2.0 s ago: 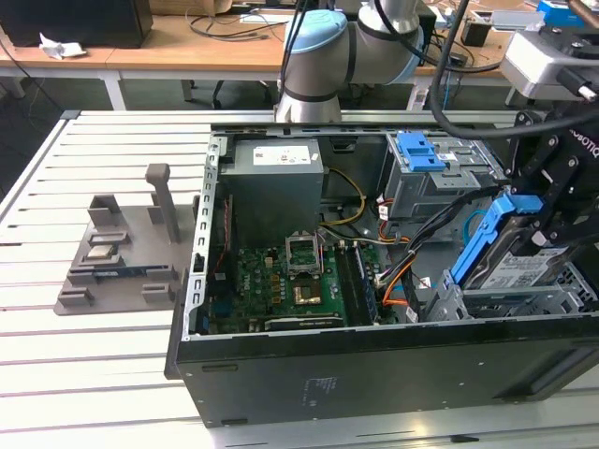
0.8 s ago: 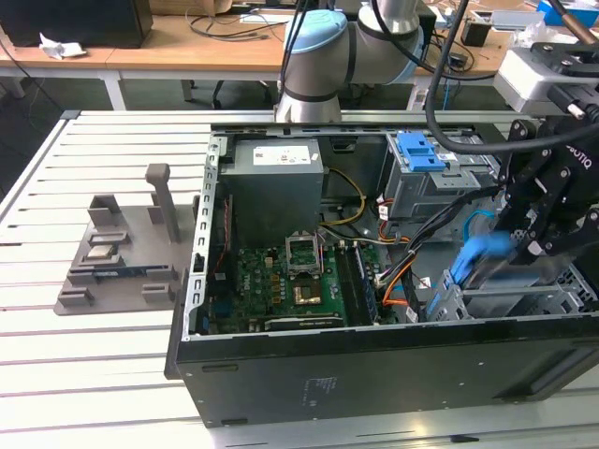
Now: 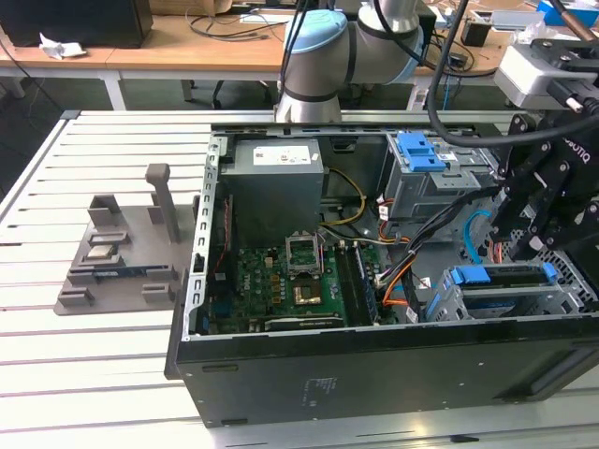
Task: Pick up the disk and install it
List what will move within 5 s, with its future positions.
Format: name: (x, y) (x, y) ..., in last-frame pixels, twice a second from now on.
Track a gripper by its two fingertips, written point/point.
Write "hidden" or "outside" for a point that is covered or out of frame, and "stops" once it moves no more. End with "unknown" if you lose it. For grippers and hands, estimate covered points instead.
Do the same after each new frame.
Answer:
gripper: (507, 223)/(526, 253) (508, 209)/(526, 237) (524, 196)/(543, 223) (525, 198)/(544, 224) (521, 200)/(538, 225) (515, 208)/(531, 233) (513, 211)/(530, 236) (516, 217)/(525, 231) (518, 221)/(523, 227) (515, 226)/(519, 233) (521, 237)/(525, 244)

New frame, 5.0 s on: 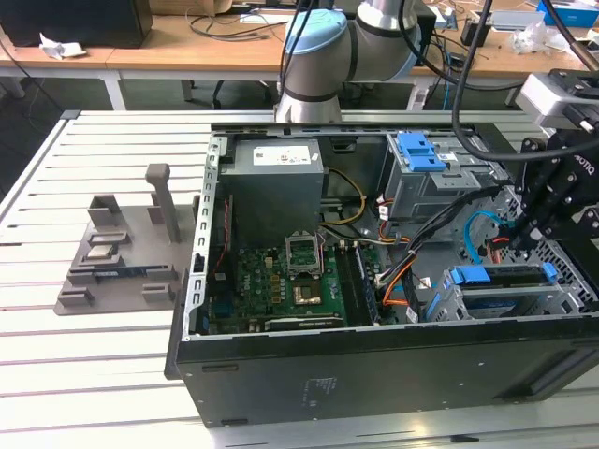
gripper: (521, 237)/(525, 244) (521, 237)/(525, 244) (519, 234)/(527, 246) (522, 238)/(525, 243) (522, 239)/(525, 243) (527, 247)/(530, 252) (526, 254)/(529, 259) (525, 256)/(528, 261) stops

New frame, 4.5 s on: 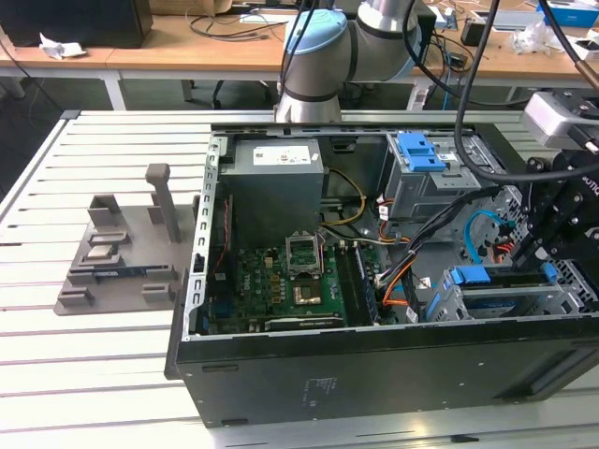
gripper: (527, 258)/(530, 262) (526, 260)/(528, 265) (525, 260)/(528, 265) (523, 254)/(533, 269) (540, 241)/(543, 245) (549, 233)/(550, 233) (550, 232)/(550, 233) (549, 231)/(551, 234) (536, 221)/(550, 240) (517, 214)/(529, 232) (511, 213)/(524, 231)

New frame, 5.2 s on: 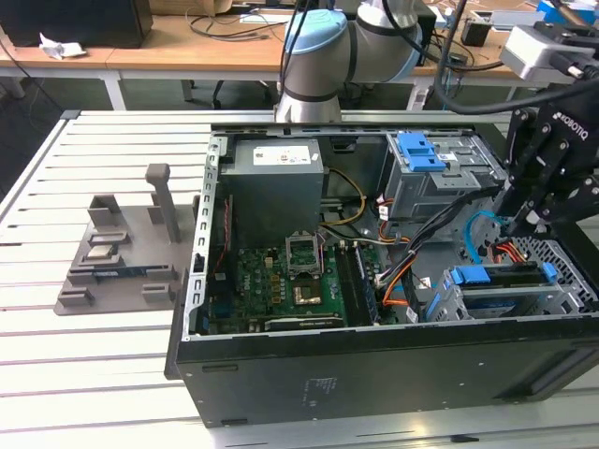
blue SATA data cable: (483, 233) (483, 233) (483, 233) (483, 234) (485, 235) (486, 239) (488, 242) (489, 244) (490, 247) stops
gripper: (510, 215)/(522, 233) (504, 220)/(517, 238) (504, 221)/(516, 239) (507, 226)/(512, 233) (510, 231)/(513, 236) (509, 239)/(512, 243) (517, 248)/(520, 252) (517, 253)/(521, 257) (520, 262)/(524, 266) (523, 267)/(527, 271) (524, 268)/(527, 273)

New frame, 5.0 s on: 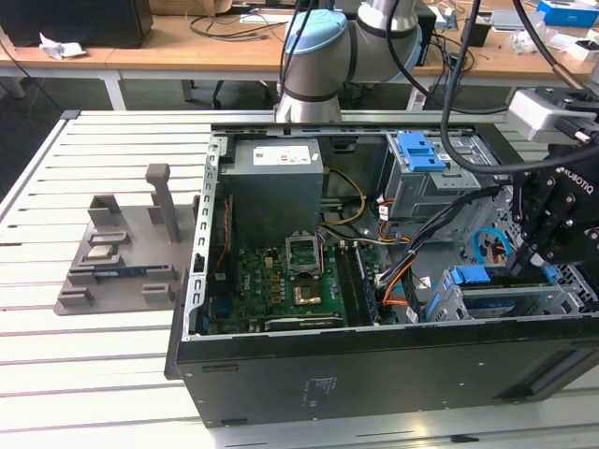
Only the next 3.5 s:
gripper: (524, 268)/(527, 273) (522, 267)/(525, 271) (518, 261)/(521, 266) (516, 259)/(519, 264) (514, 257)/(521, 266) (523, 237)/(531, 246) (538, 217)/(539, 218) (547, 204)/(547, 205)

